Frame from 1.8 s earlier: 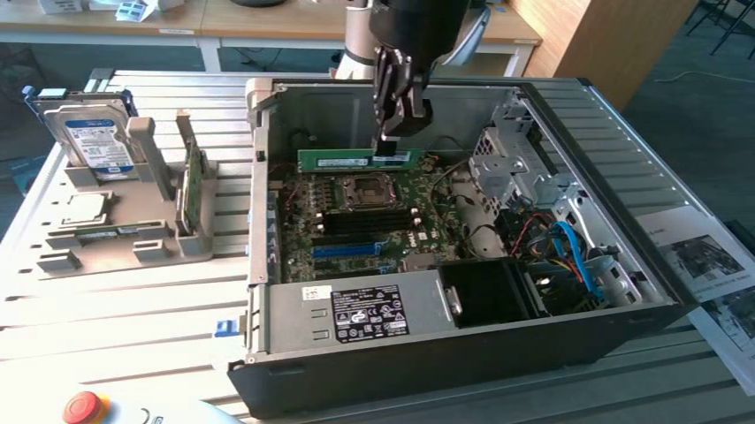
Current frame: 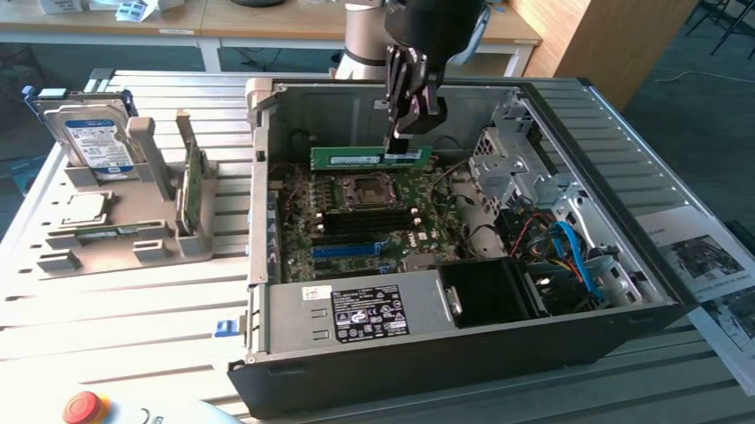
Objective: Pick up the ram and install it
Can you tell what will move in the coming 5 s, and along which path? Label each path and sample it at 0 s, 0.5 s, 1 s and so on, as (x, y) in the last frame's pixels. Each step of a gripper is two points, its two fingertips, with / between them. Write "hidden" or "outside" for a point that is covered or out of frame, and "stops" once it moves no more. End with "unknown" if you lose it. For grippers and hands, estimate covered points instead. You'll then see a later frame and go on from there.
green RAM stick: (370, 158) (372, 156) (374, 155) (376, 154) (378, 154) (380, 154) (381, 154) (381, 151) (381, 149) (381, 146) (381, 142)
gripper: (392, 151)/(393, 152) (394, 150)/(395, 151) (397, 148)/(397, 149) (398, 148)/(398, 149) (399, 148)/(399, 149) (402, 147)/(403, 149) (403, 147)/(403, 149) (402, 146)/(403, 147) (402, 142)/(402, 143) (401, 139)/(401, 140) (401, 135)/(401, 136)

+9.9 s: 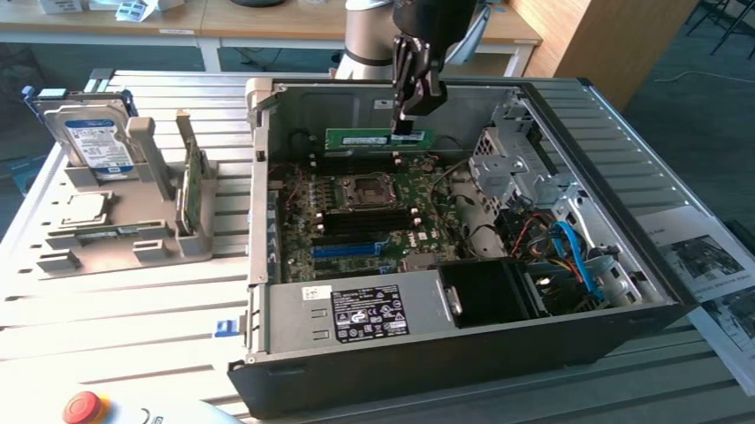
green RAM stick: (380, 139) (379, 142) (379, 145) (378, 150) (377, 155) (376, 160) (376, 165) (375, 170) (373, 176) (372, 180) (372, 184)
gripper: (398, 131)/(399, 132) (398, 135)/(398, 136) (397, 139)/(397, 140) (396, 144)/(396, 145) (395, 148)/(395, 149) (394, 154)/(394, 155) (393, 159)/(393, 160) (392, 164)/(392, 165) (391, 170)/(391, 171) (390, 174)/(391, 175) (390, 178)/(390, 179)

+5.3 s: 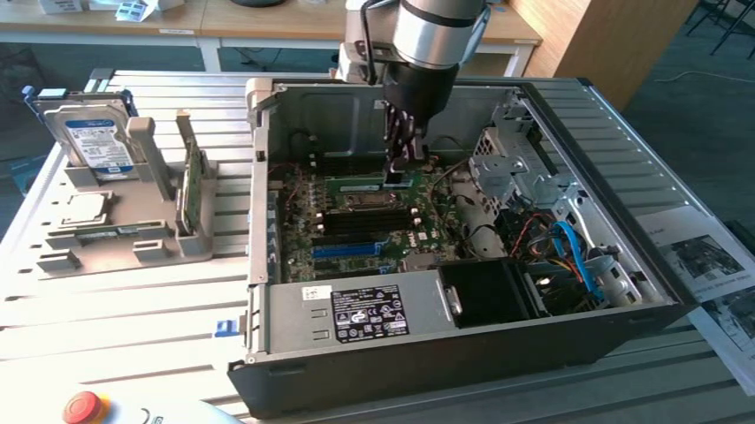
green RAM stick: (372, 186) (371, 189) (370, 193) (369, 196) stops
gripper: (389, 180)/(390, 181) (389, 184)/(389, 185) (388, 187)/(388, 188) (387, 190)/(388, 191) stops

